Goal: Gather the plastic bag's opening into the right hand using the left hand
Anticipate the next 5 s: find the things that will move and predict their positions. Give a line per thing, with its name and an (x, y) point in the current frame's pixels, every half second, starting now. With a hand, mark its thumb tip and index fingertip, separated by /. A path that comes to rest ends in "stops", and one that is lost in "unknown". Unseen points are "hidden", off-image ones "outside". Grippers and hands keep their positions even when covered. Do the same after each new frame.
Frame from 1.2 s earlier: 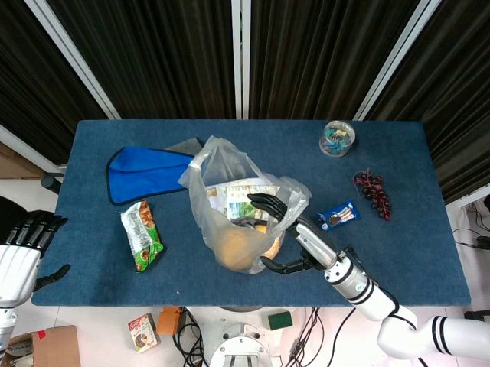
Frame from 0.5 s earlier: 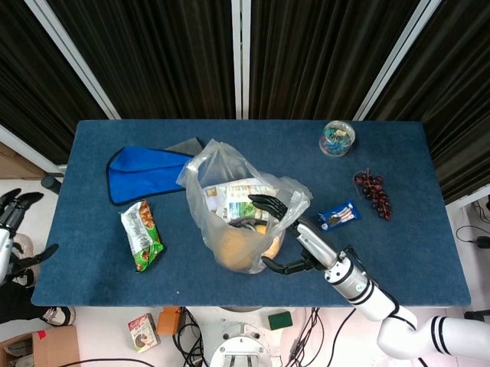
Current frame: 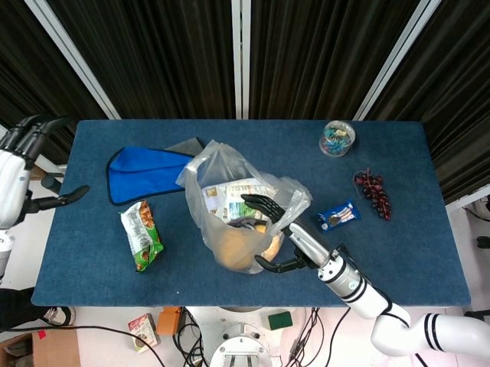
translucent plastic bag with groceries: (241, 207) (242, 207) (246, 207) (249, 208) (250, 208) (252, 211) (256, 217) stops
left robot hand: (89, 187)/(70, 119) (176, 168)/(178, 100) (206, 179)/(219, 105) (229, 180)/(235, 107) (246, 172)/(249, 100) (253, 168)/(252, 92) (253, 169)/(251, 91) (256, 175)/(257, 96) (257, 173)/(260, 97) (260, 175)/(265, 101) (264, 176)/(270, 103)
right robot hand: (254, 256)/(240, 196) (253, 255)/(239, 194) (252, 252)/(238, 193) (255, 251)/(241, 192) (256, 250)/(243, 191) (255, 249)/(242, 190) (254, 245)/(244, 184) (248, 240)/(242, 184) (243, 246)/(236, 191) (240, 241)/(236, 186) (231, 238)/(223, 180)

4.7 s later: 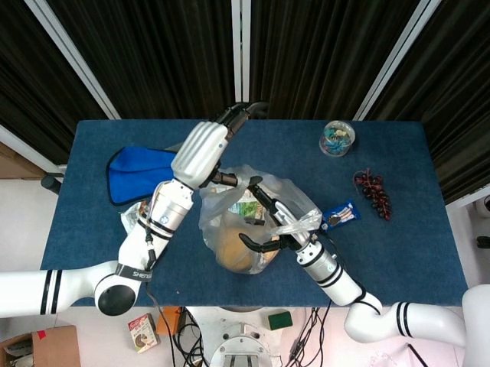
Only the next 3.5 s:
left robot hand: (262, 178)/(269, 105) (265, 176)/(271, 103) (264, 180)/(272, 108) (259, 176)/(268, 106) (246, 176)/(256, 107) (232, 187)/(247, 125) (201, 157)/(205, 96) (142, 112)/(125, 43)
right robot hand: (239, 234)/(238, 181) (227, 239)/(216, 180) (217, 235)/(207, 183) (210, 233)/(196, 192) (212, 235)/(198, 217) (224, 228)/(213, 224) (235, 224)/(224, 222) (236, 197)/(224, 194)

